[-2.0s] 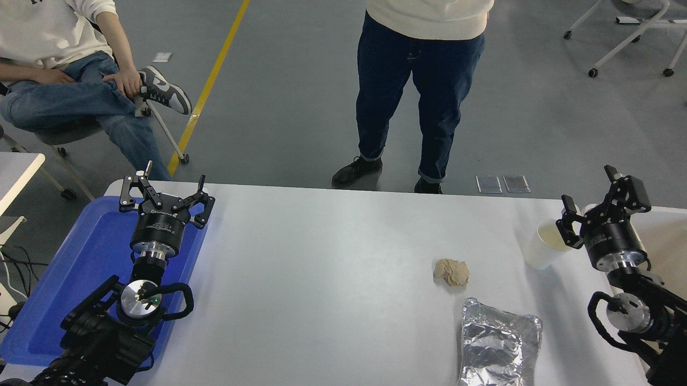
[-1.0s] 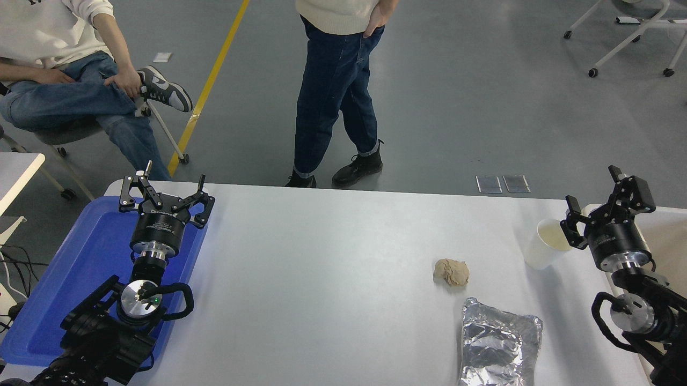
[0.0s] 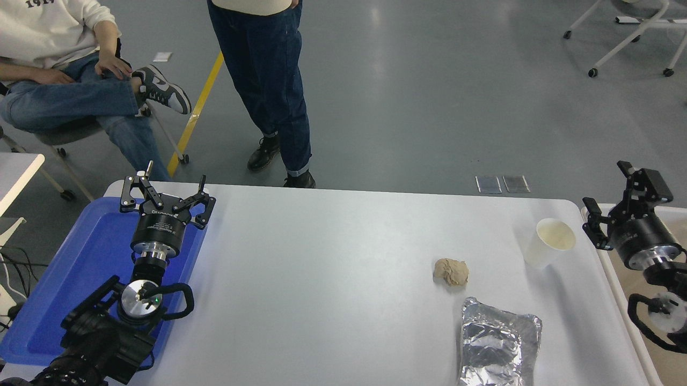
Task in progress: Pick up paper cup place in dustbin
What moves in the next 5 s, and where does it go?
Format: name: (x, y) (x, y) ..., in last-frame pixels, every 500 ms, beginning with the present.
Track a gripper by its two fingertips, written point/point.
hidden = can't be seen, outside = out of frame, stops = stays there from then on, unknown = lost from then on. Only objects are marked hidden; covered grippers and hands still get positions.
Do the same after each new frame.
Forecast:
robot's right gripper: (620, 163)/(588, 196) (585, 160)/(571, 199) (543, 159)/(555, 197) (541, 173)/(581, 197) (574, 197)/(637, 204) (556, 182)/(621, 182) (551, 184)/(615, 184) (538, 193)/(595, 194) (528, 197)/(578, 199) (535, 212)/(581, 217) (547, 222)/(592, 228)

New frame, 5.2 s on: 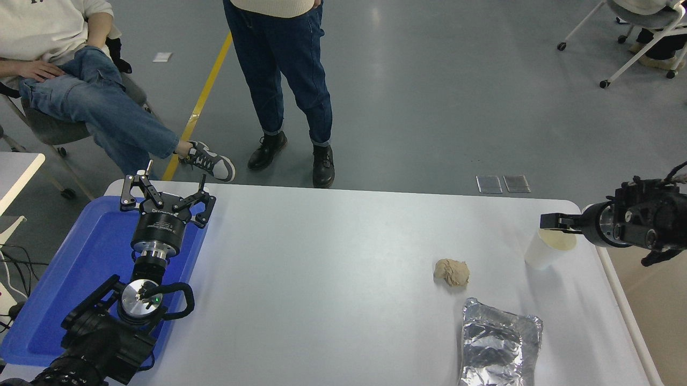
white paper cup: (550, 244) (550, 246) (550, 246) (548, 244) (548, 242) (550, 239) (564, 236) (581, 210) (613, 168) (651, 143) (686, 188)
robot's right gripper: (549, 225)/(594, 230) (550, 224)/(595, 231) (554, 221)/(598, 228) (557, 232)/(592, 239) (568, 243)/(568, 243) (572, 238)/(572, 238) (590, 234)/(590, 234) (603, 210)/(603, 210) (648, 145)/(648, 145) outside outside

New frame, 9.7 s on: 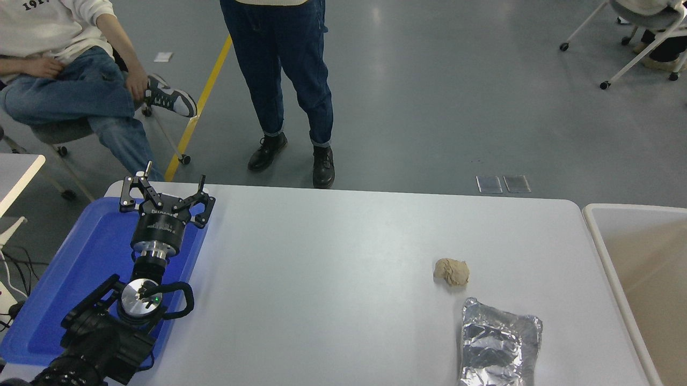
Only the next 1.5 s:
robot's right gripper: outside (678, 272)/outside (596, 193)/(656, 203) (518, 186)/(576, 180)

